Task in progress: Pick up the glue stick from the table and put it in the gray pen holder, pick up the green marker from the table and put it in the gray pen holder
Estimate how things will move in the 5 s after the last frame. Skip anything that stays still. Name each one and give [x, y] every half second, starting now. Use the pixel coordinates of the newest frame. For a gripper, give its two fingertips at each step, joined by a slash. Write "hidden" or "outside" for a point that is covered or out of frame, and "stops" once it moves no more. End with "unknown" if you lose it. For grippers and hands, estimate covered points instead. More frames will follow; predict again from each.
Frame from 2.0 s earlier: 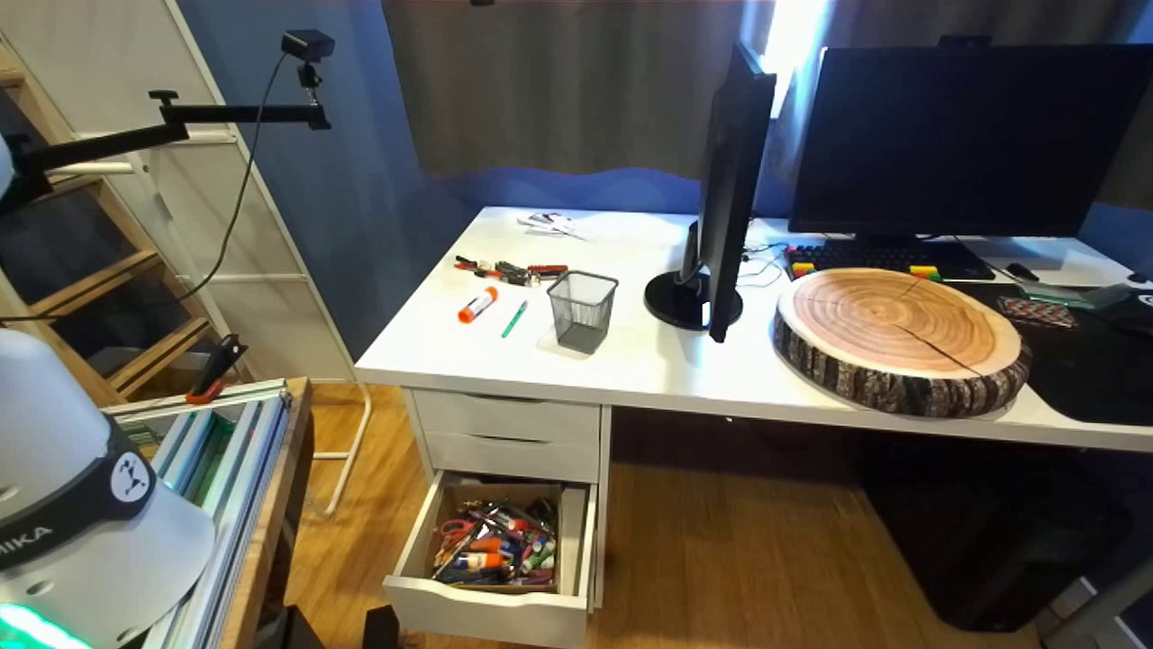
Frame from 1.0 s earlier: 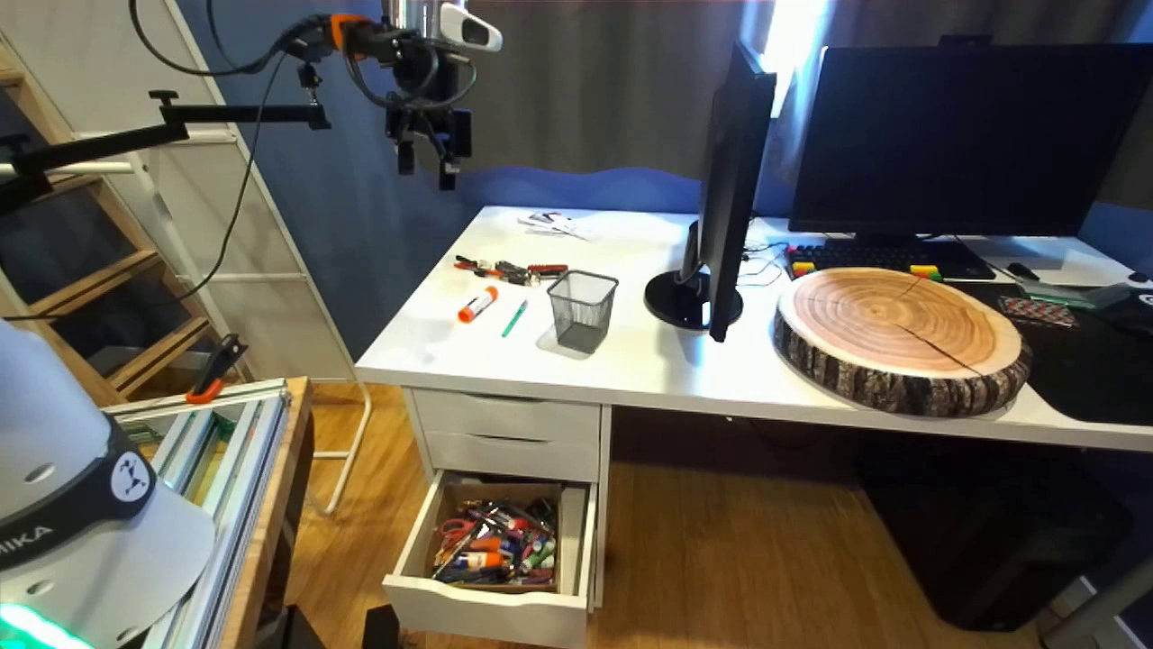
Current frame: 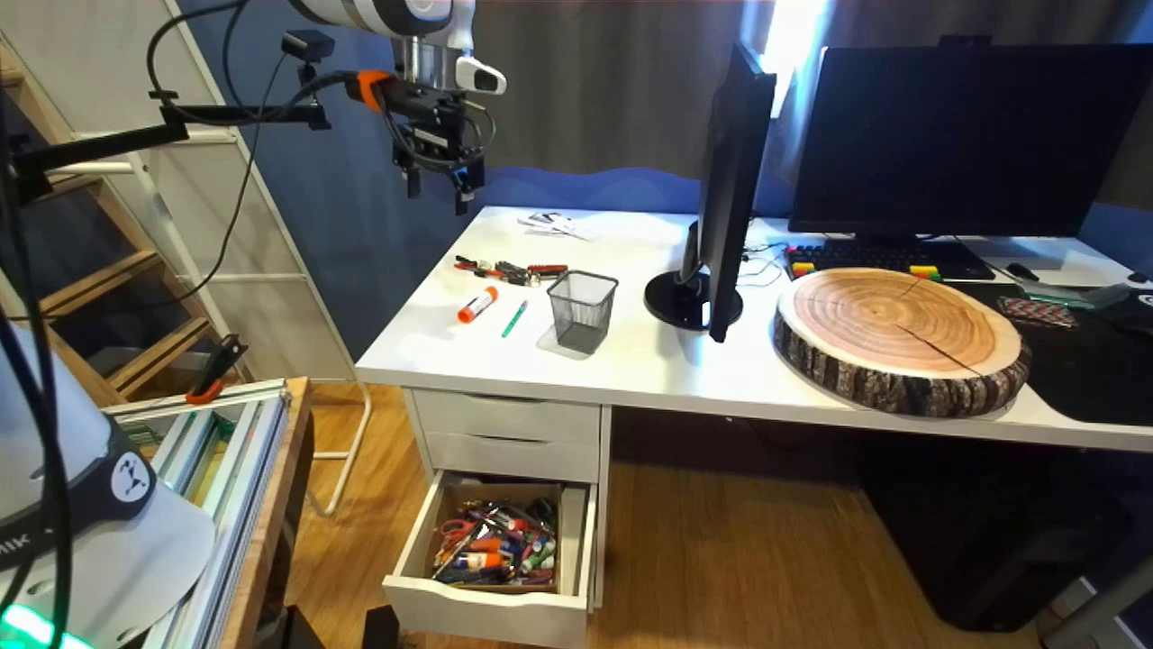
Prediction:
orange and white glue stick: [477, 305] [477, 305] [477, 305] [477, 305] [477, 305] [471, 303] [475, 304] [481, 301] [489, 287] [496, 246] [501, 237]
gripper: [462, 214]/[419, 198] [477, 251]/[431, 239] [487, 273]/[444, 261] [501, 286]/[458, 276] [499, 292]/[470, 286] [502, 291]/[473, 286] [507, 296]/[464, 288] [499, 303]/[475, 299] [500, 290]/[486, 288] [509, 240]/[494, 239] [510, 239]/[495, 238]

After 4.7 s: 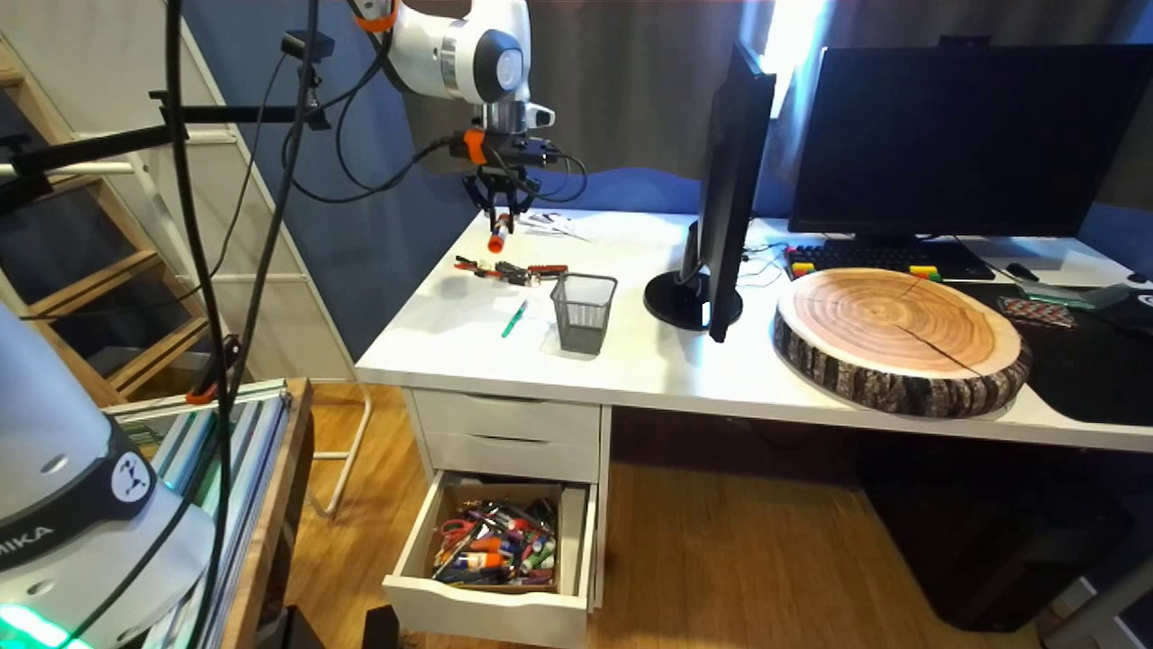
orange and white glue stick: [499, 233] [502, 239] [548, 225] [559, 235] [565, 247] [570, 261] [571, 275] [571, 286] [576, 323] stops
gripper: [512, 232]/[497, 230] [513, 239]/[498, 237] [563, 219]/[548, 217] [568, 214]/[553, 210] [575, 224]/[560, 221] [586, 241]/[570, 239] [585, 255]/[569, 253] [587, 262]/[567, 258] [601, 258]/[556, 250] [584, 228]/[536, 219] [545, 231]/[499, 225]

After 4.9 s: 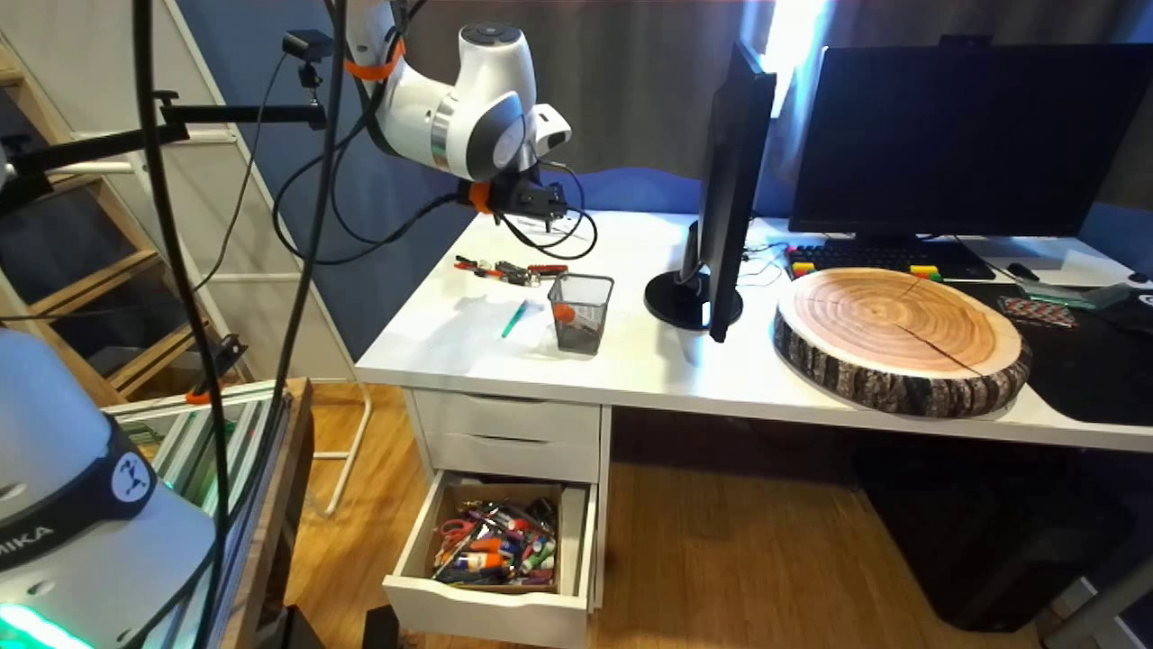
green marker: [515, 319] [515, 319] [515, 319] [516, 319] [516, 319] [517, 319] [519, 319] [519, 314] [532, 287] [553, 253] [573, 218]
gripper: [548, 227]/[502, 221] [538, 253]/[493, 248] [536, 282]/[493, 276] [538, 294]/[495, 287] [532, 300]/[501, 295] [521, 301]/[512, 300] [531, 303]/[504, 299] [526, 305]/[519, 304] [536, 276]/[530, 276] [556, 216]/[549, 215] [583, 197]/[576, 196]

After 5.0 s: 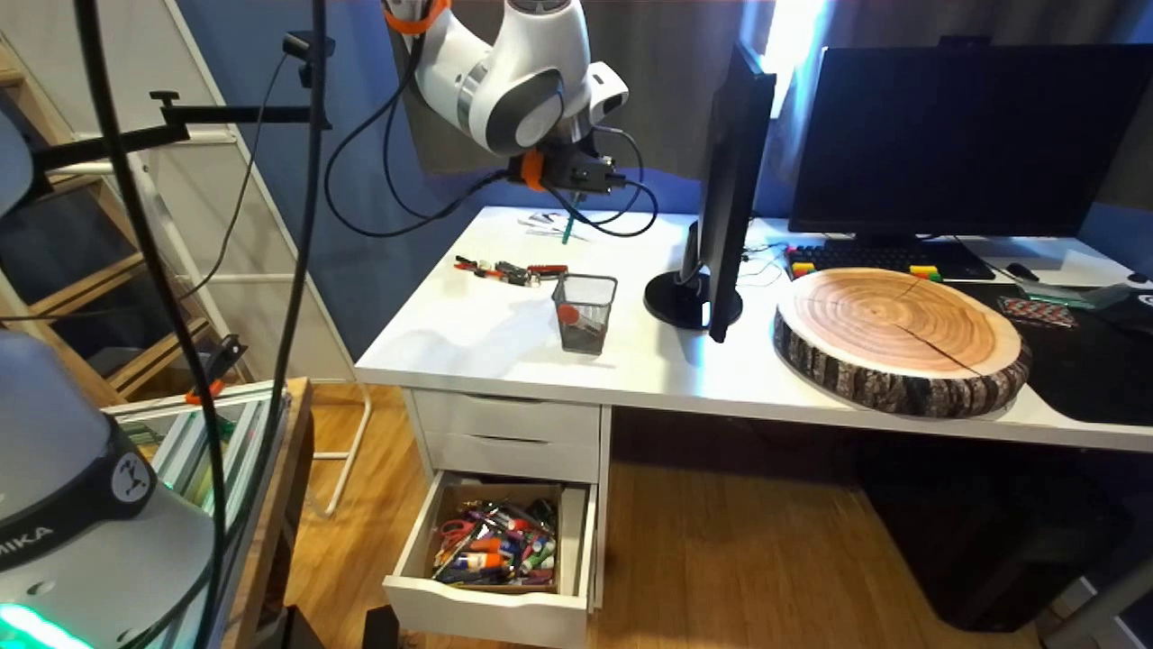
green marker: [573, 218] [576, 238] [580, 259] [583, 274] [587, 279] [594, 308] stops
gripper: [583, 197]/[576, 196] [588, 203]/[581, 202] [596, 225]/[588, 224] [592, 243]/[585, 242] [598, 244]/[591, 243] [612, 249]/[586, 245] [624, 245]/[575, 238] [612, 224]/[563, 215] [591, 205]/[543, 193] [582, 191]/[533, 178] [579, 188]/[529, 175]

